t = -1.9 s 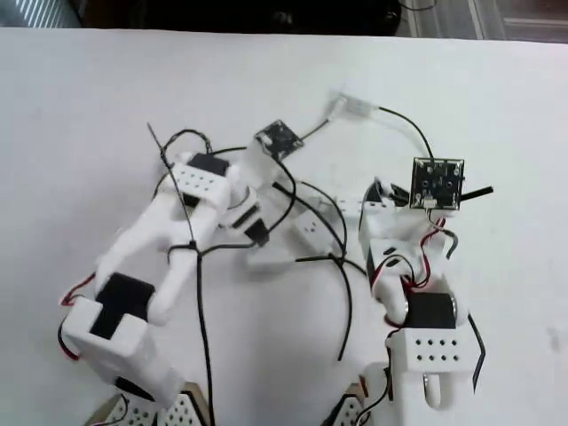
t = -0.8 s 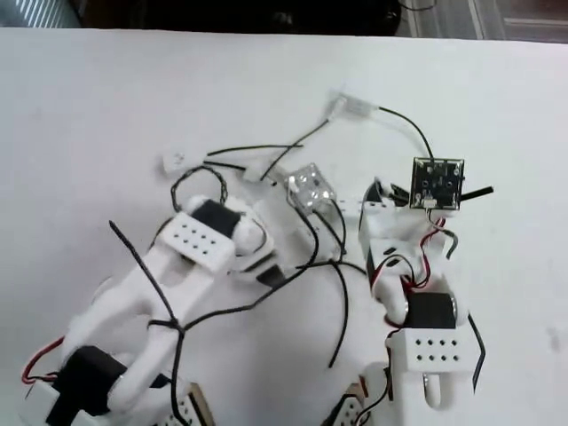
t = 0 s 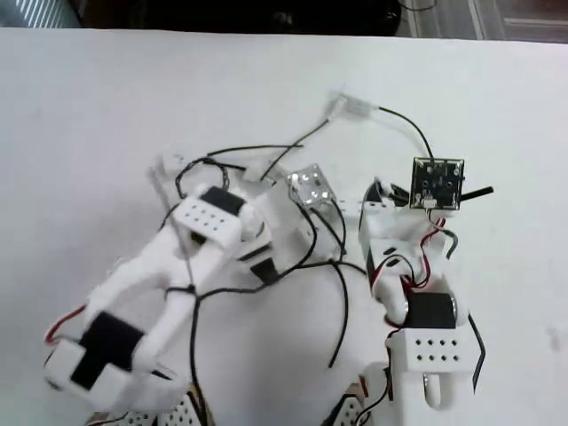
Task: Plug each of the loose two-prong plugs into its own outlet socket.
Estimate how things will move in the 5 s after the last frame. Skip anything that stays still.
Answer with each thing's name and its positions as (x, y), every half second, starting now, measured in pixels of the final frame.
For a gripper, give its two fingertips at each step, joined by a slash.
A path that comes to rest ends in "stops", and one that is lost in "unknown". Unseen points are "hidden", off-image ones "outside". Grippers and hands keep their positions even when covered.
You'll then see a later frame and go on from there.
white outlet socket with black wire: (270, 270) (273, 251) (248, 186) (244, 191) (240, 196) (234, 201) (223, 206) (213, 211) (208, 213) stops
white outlet socket with black wire: (313, 231) (313, 226) (307, 220) stops
left gripper: (273, 282)/(257, 256) (280, 268)/(266, 238) (246, 222)/(231, 182) (240, 222)/(222, 188) (234, 222)/(212, 194) (228, 223)/(204, 199) (221, 227)/(201, 200) (214, 232)/(198, 200) (214, 232)/(198, 200) (219, 231)/(199, 199) (221, 235)/(199, 198)

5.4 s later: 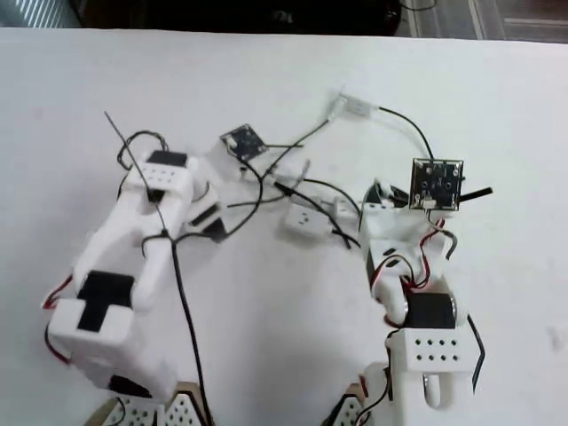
white outlet socket with black wire: (202, 210) (206, 209) (223, 231) (240, 253) (222, 237) (219, 240) (219, 240) (218, 237) (217, 235) (219, 234) (230, 240)
left gripper: (219, 240)/(197, 198) (209, 227)/(197, 195) (231, 252)/(216, 218) (249, 280)/(233, 241) (219, 250)/(203, 217) (217, 234)/(198, 202) (221, 245)/(204, 212) (222, 247)/(204, 215) (223, 250)/(205, 217) (226, 253)/(207, 220) (235, 256)/(219, 226)

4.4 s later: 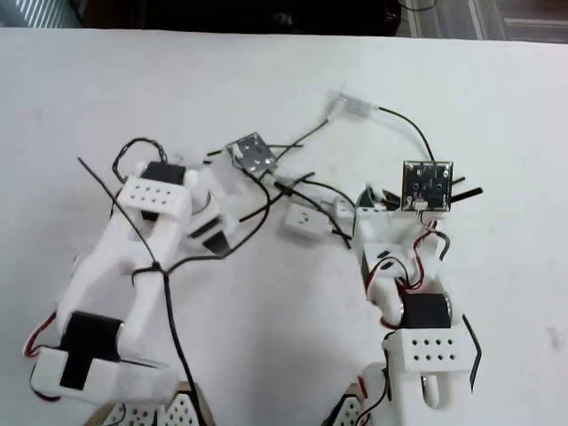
white outlet socket with black wire: (217, 233) (228, 239) (240, 245) stops
white two-prong plug with black wire: (379, 193) (379, 193) (379, 193) (379, 193) (339, 207) (272, 227) (251, 227) (235, 226) (231, 226) (228, 226) (222, 226)
left gripper: (224, 252)/(205, 219) (233, 255)/(217, 225) (243, 258)/(228, 230) (237, 255)/(219, 223) (197, 241)/(169, 214) (154, 241)/(116, 223) (147, 244)/(111, 229) (142, 247)/(106, 234) stops
right gripper: (367, 188)/(384, 191) (367, 188)/(384, 191) (367, 188)/(384, 191) (367, 188)/(384, 191) (328, 205)/(344, 202) (262, 232)/(276, 221) (243, 235)/(257, 224) (227, 238)/(242, 227) (224, 238)/(239, 227) (221, 238)/(236, 227) (218, 239)/(233, 228)

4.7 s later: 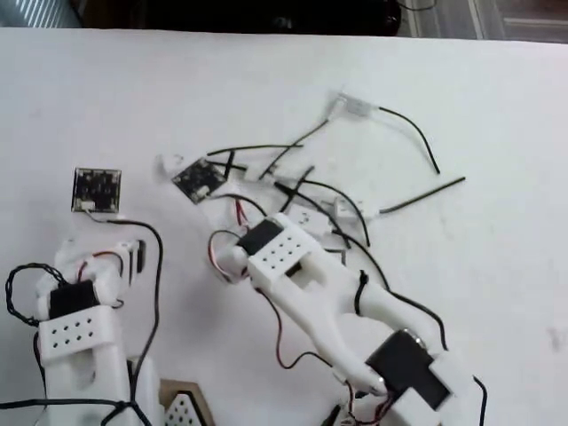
white outlet socket with black wire: (240, 245) (240, 248) (240, 251) (237, 235) (232, 206) (320, 156) (415, 135) (414, 131) (389, 128) (384, 127) (384, 127)
white two-prong plug with black wire: (226, 226) (219, 226) (212, 226) (210, 212) (213, 187) (300, 137) (396, 117) (398, 119) (378, 123) (371, 122) (370, 122)
right gripper: (220, 238)/(235, 227) (216, 240)/(231, 229) (212, 242)/(226, 231) (211, 227)/(226, 217) (213, 202)/(228, 191) (293, 150)/(310, 140) (389, 128)/(406, 122) (394, 129)/(410, 122) (376, 132)/(391, 124) (370, 160)/(400, 151) (336, 180)/(366, 171)

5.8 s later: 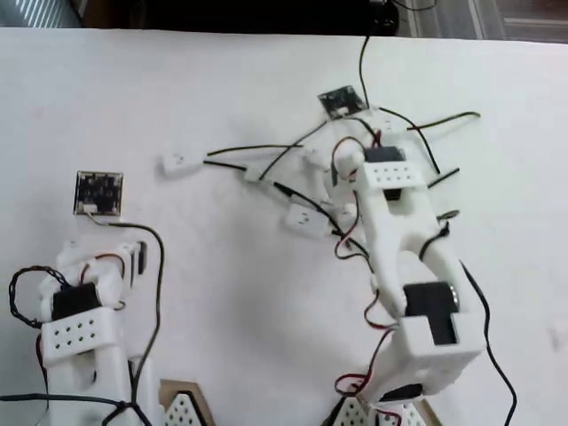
white two-prong plug with black wire: (316, 159) (406, 197) (409, 236) (422, 241) (417, 244) (412, 240) (409, 235) (409, 233) (409, 232) (425, 208) (439, 196)
right gripper: (327, 173)/(340, 163) (399, 197)/(415, 193) (408, 234)/(426, 229) (359, 181)/(390, 181) (372, 193)/(397, 196) (399, 222)/(417, 224) (424, 246)/(441, 245) (418, 244)/(435, 244) (412, 241)/(429, 244) (431, 220)/(446, 220) (442, 207)/(458, 205)

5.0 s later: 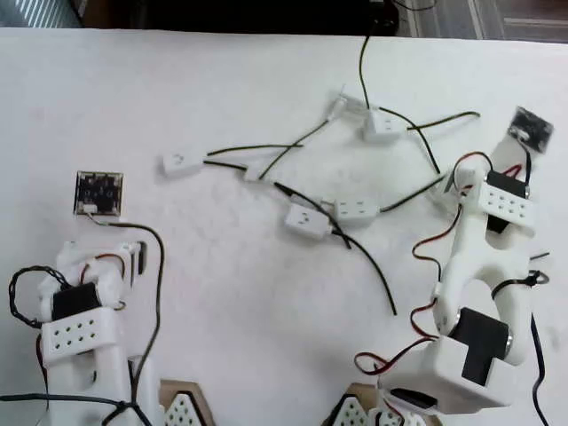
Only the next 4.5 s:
white two-prong plug with black wire: (439, 196) (442, 204) (445, 203) (448, 201) (453, 206) (459, 214) (466, 221) (470, 208) stops
right gripper: (442, 207)/(458, 205) (446, 215)/(461, 215) (454, 218)/(469, 220) (463, 222)/(478, 224) (475, 214)/(490, 216) (487, 202)/(502, 205) (499, 190)/(515, 194) (464, 186)/(481, 190) (448, 198)/(467, 201) (432, 220)/(460, 226)

